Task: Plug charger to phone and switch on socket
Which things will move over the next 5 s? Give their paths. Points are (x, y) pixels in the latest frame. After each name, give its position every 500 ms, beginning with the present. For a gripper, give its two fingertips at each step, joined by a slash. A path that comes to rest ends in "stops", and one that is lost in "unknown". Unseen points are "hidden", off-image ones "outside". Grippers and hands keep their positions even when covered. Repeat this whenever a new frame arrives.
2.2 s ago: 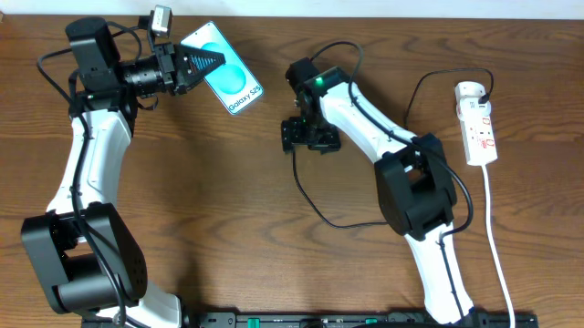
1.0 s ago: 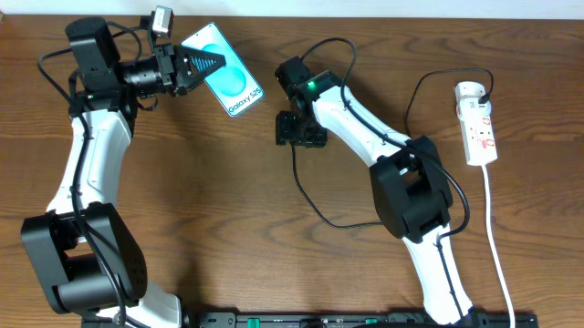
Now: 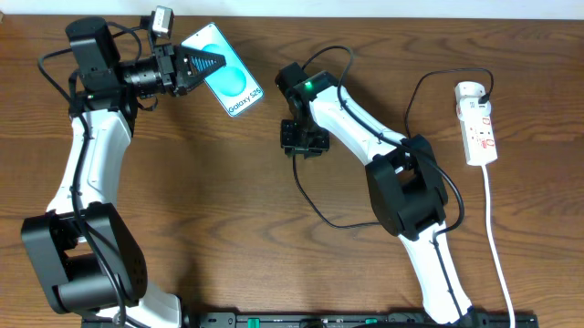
blue Galaxy S25 phone: (223, 69) (223, 69) (223, 70) (223, 70) (221, 70) (216, 69) (216, 69) (215, 64) (214, 59) (215, 60) (216, 64)
black charger cable: (376, 171) (376, 171) (375, 171) (376, 172) (379, 171) (386, 154) (376, 141) (370, 144) (363, 146) stops
robot's left gripper: (223, 61)/(223, 60) (223, 61)/(223, 60) (223, 62)/(223, 61) (223, 62)/(223, 61) (223, 62)/(223, 61) (217, 61)/(217, 60) (217, 60)/(217, 60) (216, 55)/(216, 55) (214, 49)/(214, 48) (215, 52)/(215, 51) (216, 56)/(216, 56)
robot's right gripper: (290, 155)/(303, 156) (285, 148)/(295, 149) (290, 148)/(290, 148) (289, 152)/(289, 152) (296, 148)/(296, 148) (299, 130)/(299, 130) (295, 112)/(295, 112) (281, 110)/(281, 110) (256, 131)/(256, 131) stops

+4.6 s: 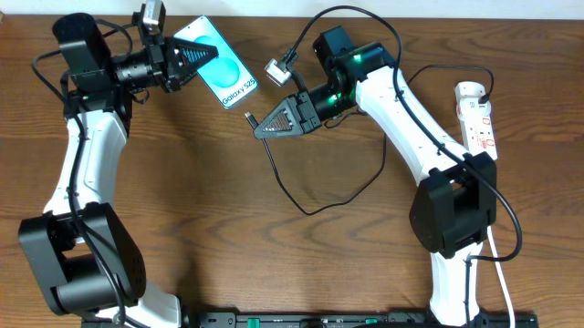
blue Galaxy S25 phone: (215, 61) (216, 65) (224, 67) (211, 63) (208, 63) (209, 63) (214, 65) (212, 67) (221, 74) (226, 76) (229, 76)
robot's left gripper: (215, 53)/(215, 52) (216, 56)/(216, 56) (224, 58)/(224, 57) (209, 55)/(209, 55) (209, 55)/(209, 55) (209, 56)/(209, 55) (215, 57)/(215, 57) (210, 58)/(210, 58) (221, 67)/(221, 66) stops
robot's right gripper: (257, 134)/(257, 134) (256, 133)/(256, 133) (253, 125)/(253, 125) (253, 127)/(253, 127) (252, 124)/(252, 124) (251, 122)/(251, 122) (249, 125)/(249, 125) (249, 127)/(249, 127) (253, 135)/(253, 135) (259, 135)/(259, 135) (265, 128)/(265, 128)

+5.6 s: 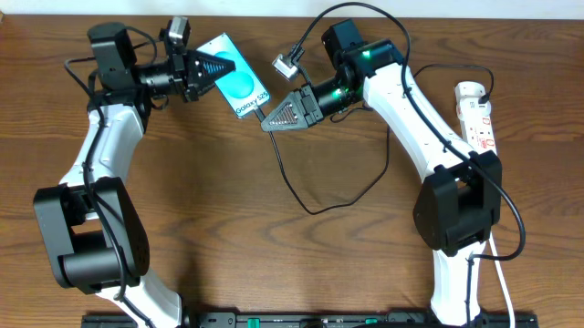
blue Galaxy S25 phone: (233, 76) (230, 65) (230, 63) (230, 63) (235, 65) stops

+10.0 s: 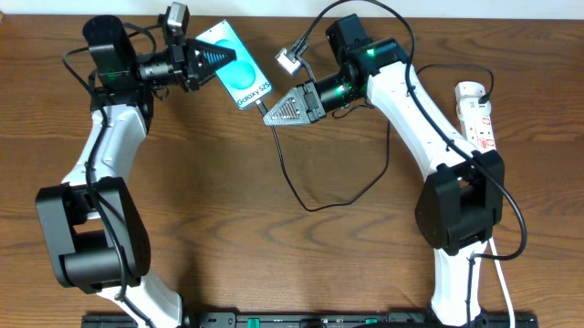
blue Galaxy S25 phone: (234, 65) (233, 63) (232, 62) (231, 60) (234, 62) (237, 64) (238, 66) (238, 66) (238, 66) (239, 69) (242, 86)
robot's left gripper: (235, 56)/(234, 56) (235, 56)/(235, 56) (234, 54)/(234, 54) (233, 53)/(233, 52) (232, 52)/(232, 51) (238, 56)/(238, 56) (239, 57)/(239, 57) (239, 57)/(239, 57) (239, 57)/(239, 57) (239, 58)/(239, 57) (244, 87)/(244, 87)
robot's right gripper: (266, 120)/(266, 120) (266, 120)/(266, 120) (265, 117)/(265, 117) (263, 113)/(263, 113) (263, 112)/(263, 112) (262, 110)/(262, 110) (261, 110)/(263, 110) (260, 109)/(264, 111) (268, 99)/(276, 100) (326, 68)/(338, 77) (377, 81)/(415, 77)

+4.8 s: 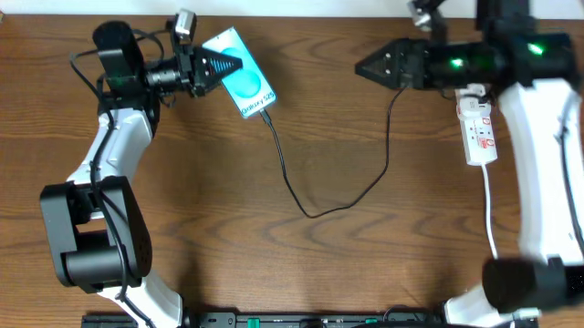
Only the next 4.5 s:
blue Galaxy S25 phone: (239, 73) (245, 105) (241, 127) (237, 148) (233, 170) (230, 174) (229, 175) (229, 178) stops
black charger cable: (366, 147) (373, 161) (374, 169) (374, 177) (374, 185) stops
robot's left gripper: (240, 67)/(240, 66) (245, 96)/(245, 95) (238, 112)/(238, 111) (233, 148)/(234, 147) (229, 165)/(230, 164) (226, 170)/(227, 170) (224, 172)/(227, 170) (224, 174)/(228, 171) (223, 177)/(229, 172) (220, 182)/(227, 176)
robot's right gripper: (360, 70)/(388, 73) (390, 91)/(432, 86) (391, 96)/(433, 94) stops

